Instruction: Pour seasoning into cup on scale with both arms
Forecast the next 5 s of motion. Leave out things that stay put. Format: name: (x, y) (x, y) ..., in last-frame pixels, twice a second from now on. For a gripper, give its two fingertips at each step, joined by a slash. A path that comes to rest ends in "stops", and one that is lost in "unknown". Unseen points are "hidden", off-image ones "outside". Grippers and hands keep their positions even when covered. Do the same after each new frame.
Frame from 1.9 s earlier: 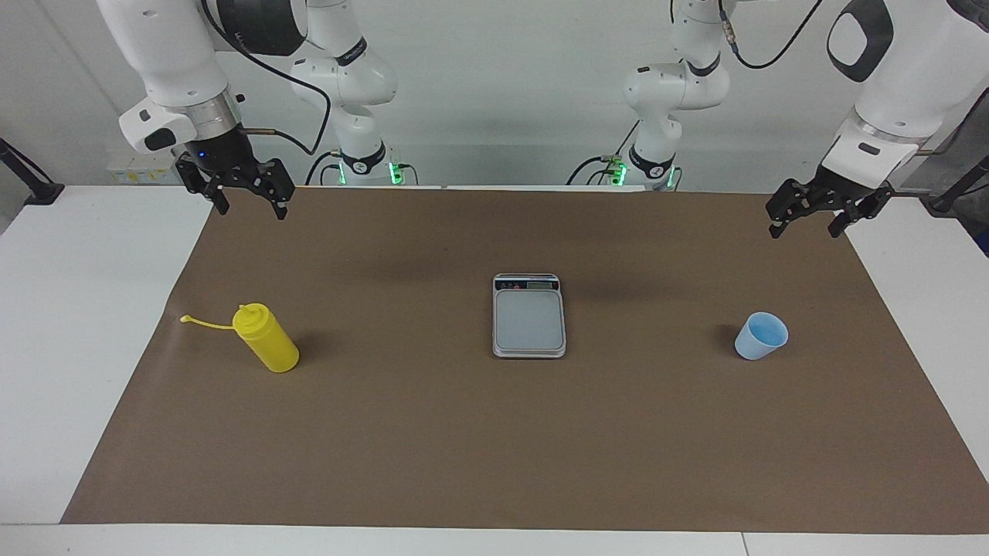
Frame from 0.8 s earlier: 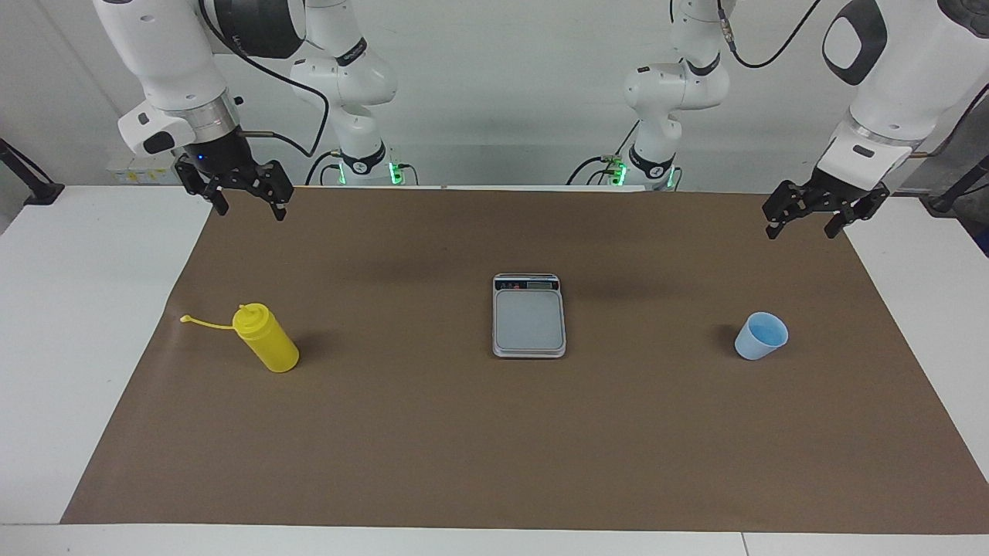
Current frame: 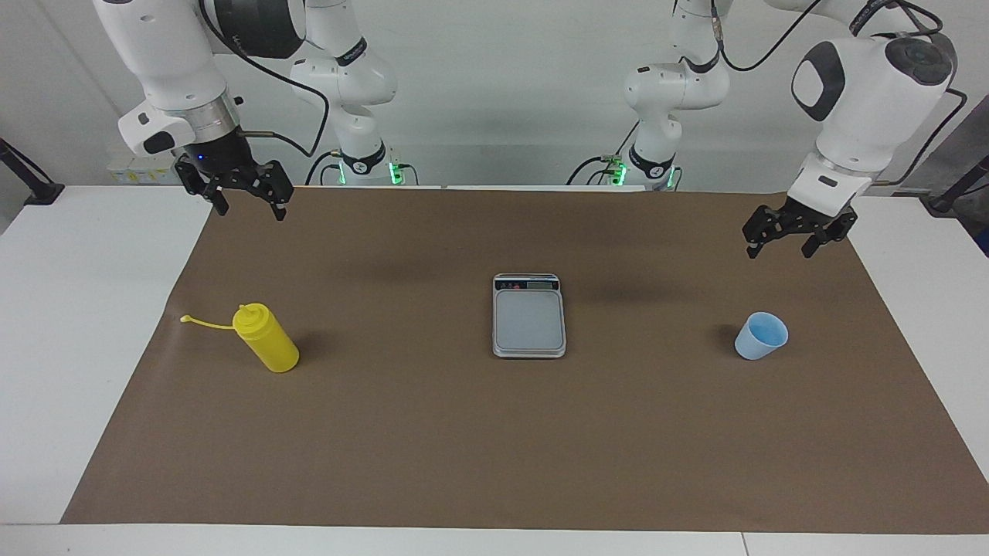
robot's left gripper: (756, 252)/(807, 251) (744, 295)/(792, 294) (737, 310)/(785, 310) (724, 323)/(769, 322) (718, 331)/(761, 330) (716, 331)/(759, 330) (717, 331)/(756, 330) (724, 334)/(754, 333) (738, 334)/(759, 334) (740, 335)/(751, 335) (742, 335)/(748, 335)

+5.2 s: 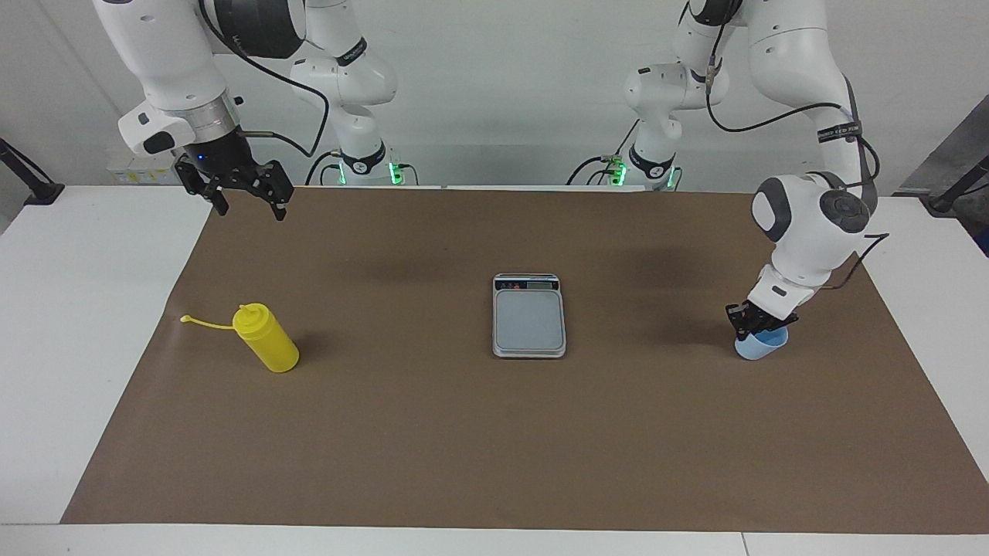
light blue cup: (762, 337) (756, 340) (724, 341) (681, 336) (639, 331) (604, 318) (582, 312) (570, 311) (560, 311) (548, 309) (542, 309)
robot's left gripper: (741, 335)/(747, 335) (739, 336)/(741, 336) (708, 339)/(710, 339) (669, 337)/(671, 337) (622, 329)/(624, 329) (585, 317)/(587, 317) (563, 310)/(565, 310) (550, 314)/(552, 313) (543, 312)/(545, 311) (530, 312)/(532, 311) (522, 312)/(524, 311)

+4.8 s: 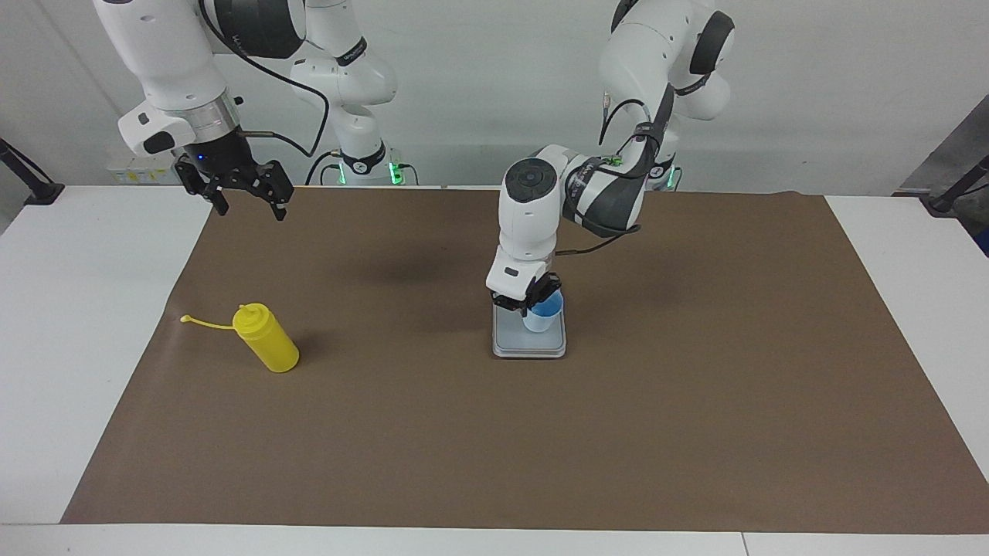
robot's left gripper: (523, 312)/(525, 311) (521, 311)/(523, 311) (520, 314)/(523, 313) (515, 316)/(531, 312) (516, 315)/(536, 309) (513, 318)/(533, 311) (561, 319)/(582, 310) (639, 303)/(664, 296) (728, 291)/(756, 287) (759, 268)/(795, 266) (749, 255)/(784, 251)
robot's right gripper: (225, 211)/(279, 216) (225, 211)/(279, 216) (225, 211)/(279, 216) (225, 211)/(279, 216) (222, 207)/(275, 213) (222, 208)/(275, 213) (223, 209)/(277, 214) (203, 236)/(257, 231) (200, 270)/(248, 251) (208, 301)/(246, 272) (220, 322)/(257, 292)

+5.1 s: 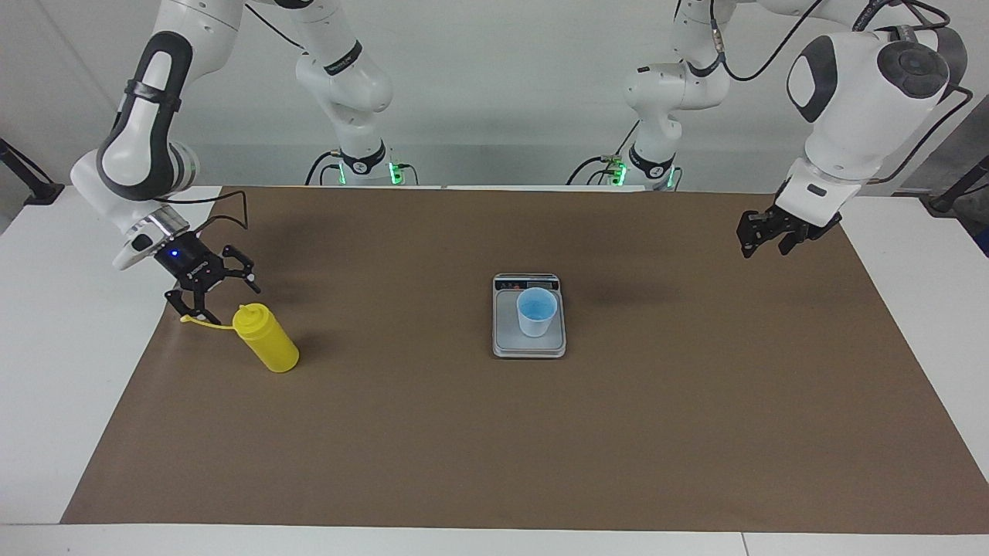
yellow squeeze bottle: (266, 338) (266, 338) (266, 338) (266, 340) (266, 340) (264, 341) (263, 342) (271, 331) (306, 330) (356, 333) (397, 330)
robot's left gripper: (749, 252)/(784, 249) (764, 238)/(807, 234) (756, 235)/(807, 233) stops
robot's right gripper: (221, 324)/(259, 294) (243, 340)/(276, 308) (252, 347)/(286, 314) (251, 354)/(287, 322) (258, 363)/(295, 332) (261, 365)/(291, 340) (265, 363)/(287, 346) (274, 353)/(295, 336) (308, 354)/(329, 337) (355, 356)/(376, 341) (396, 351)/(415, 336)

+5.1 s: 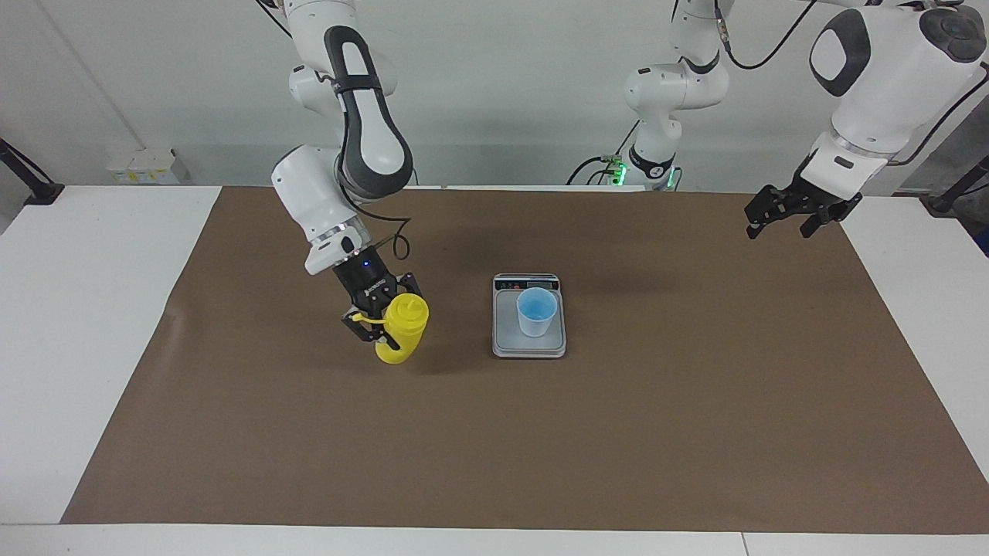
yellow squeeze bottle: (402, 329) (420, 324) (431, 320) (438, 313) (445, 304) (451, 303) (458, 307) (451, 312) (460, 308) stops
robot's right gripper: (398, 350)/(417, 335) (413, 346)/(431, 331) (427, 342)/(442, 326) (434, 331)/(447, 316) (438, 323)/(448, 309) (444, 320)/(450, 306) (451, 326)/(453, 312) (444, 330)/(443, 316) (453, 326)/(450, 312) (455, 325)/(453, 312) (447, 323)/(445, 309)

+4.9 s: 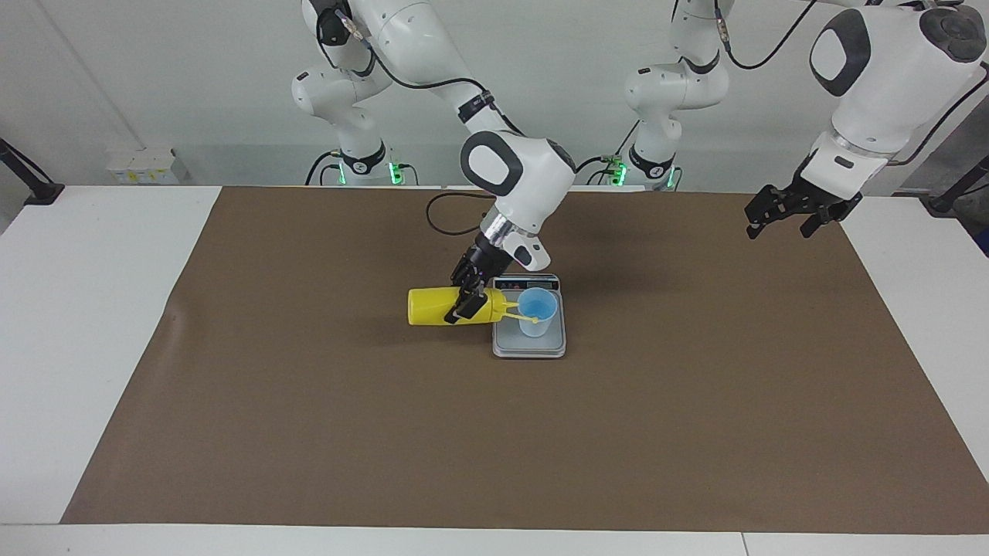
yellow squeeze bottle: (457, 306) (462, 306) (463, 306) (449, 306) (432, 302) (419, 315) (392, 323) (363, 324) (341, 318) stops
robot's right gripper: (448, 323)/(446, 309) (453, 323)/(451, 309) (455, 323)/(453, 309) (430, 325)/(435, 312) (426, 317)/(435, 303) (419, 334)/(430, 319) (389, 344)/(401, 328) (364, 345)/(376, 328) (344, 339)/(356, 322) (350, 344)/(361, 326) (337, 349)/(360, 315)

